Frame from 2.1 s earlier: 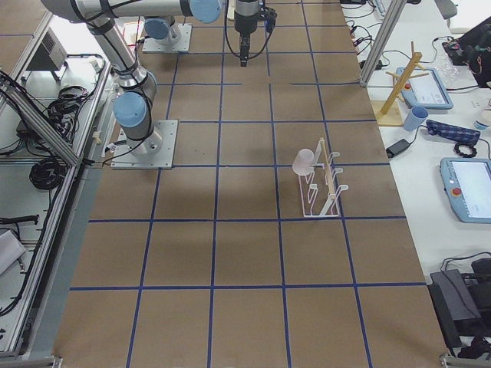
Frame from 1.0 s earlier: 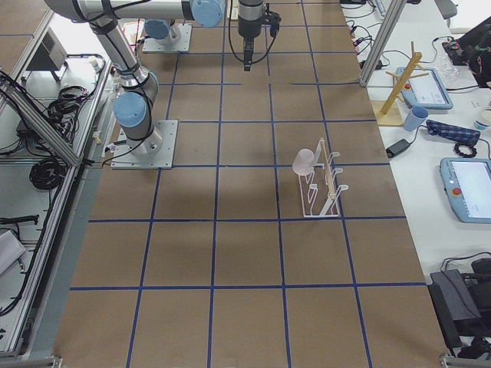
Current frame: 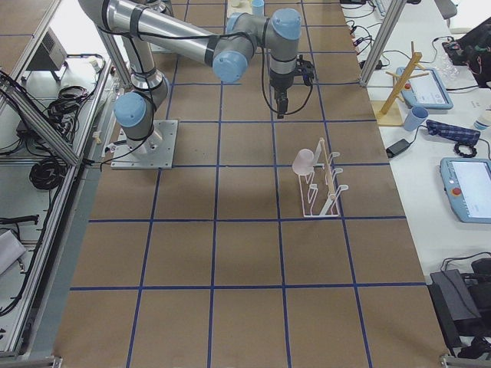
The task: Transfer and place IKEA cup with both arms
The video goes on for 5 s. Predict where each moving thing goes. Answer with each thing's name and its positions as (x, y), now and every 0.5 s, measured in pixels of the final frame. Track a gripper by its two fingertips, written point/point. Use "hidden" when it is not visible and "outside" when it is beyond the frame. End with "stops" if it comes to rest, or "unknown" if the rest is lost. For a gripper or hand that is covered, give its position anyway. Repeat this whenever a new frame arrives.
pale pink cup: (304, 162) (304, 162) (304, 162) (304, 162) (304, 162) (303, 161) (303, 161) (302, 161) (303, 161) (302, 157) (298, 142)
black robot gripper: (280, 119)/(282, 113) (293, 145)/(295, 138) (297, 154)/(301, 147) (301, 161)/(306, 155) (305, 165)/(309, 159) (306, 165)/(310, 159) (308, 165)/(311, 159) (309, 165)/(311, 158) (309, 163)/(311, 157) (309, 160)/(311, 153) (305, 145)/(307, 138)

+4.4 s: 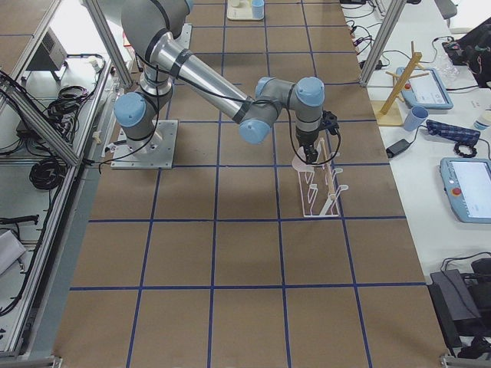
pale pink cup: (303, 160) (298, 145) (294, 129) (289, 114) (276, 71) hidden hidden hidden hidden hidden hidden
black robot gripper: (310, 163)/(312, 156) (305, 147)/(308, 141) (301, 132)/(304, 126) (296, 117)/(299, 110) (285, 84)/(286, 76) (274, 46)/(274, 38) (267, 36)/(267, 28) (262, 34)/(262, 27) (256, 33)/(256, 25) stops

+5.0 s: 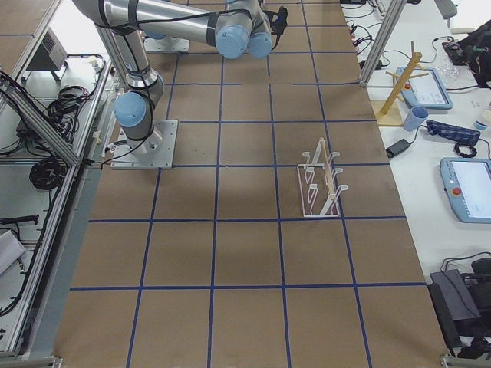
black robot gripper: (255, 31)/(255, 24) (254, 31)/(254, 23) (254, 30)/(254, 23) (254, 30)/(254, 22) (253, 30)/(253, 21) (253, 29)/(253, 20) (252, 31)/(252, 22) (251, 36)/(251, 27) (251, 41)/(251, 32) (249, 56)/(250, 48) (247, 69)/(249, 63)

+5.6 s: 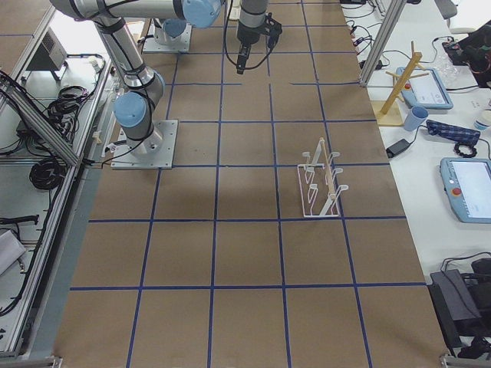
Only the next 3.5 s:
black robot gripper: (239, 74)/(240, 69) (239, 74)/(240, 68) (239, 73)/(239, 68) (240, 71)/(240, 66) (242, 67)/(242, 63) stops

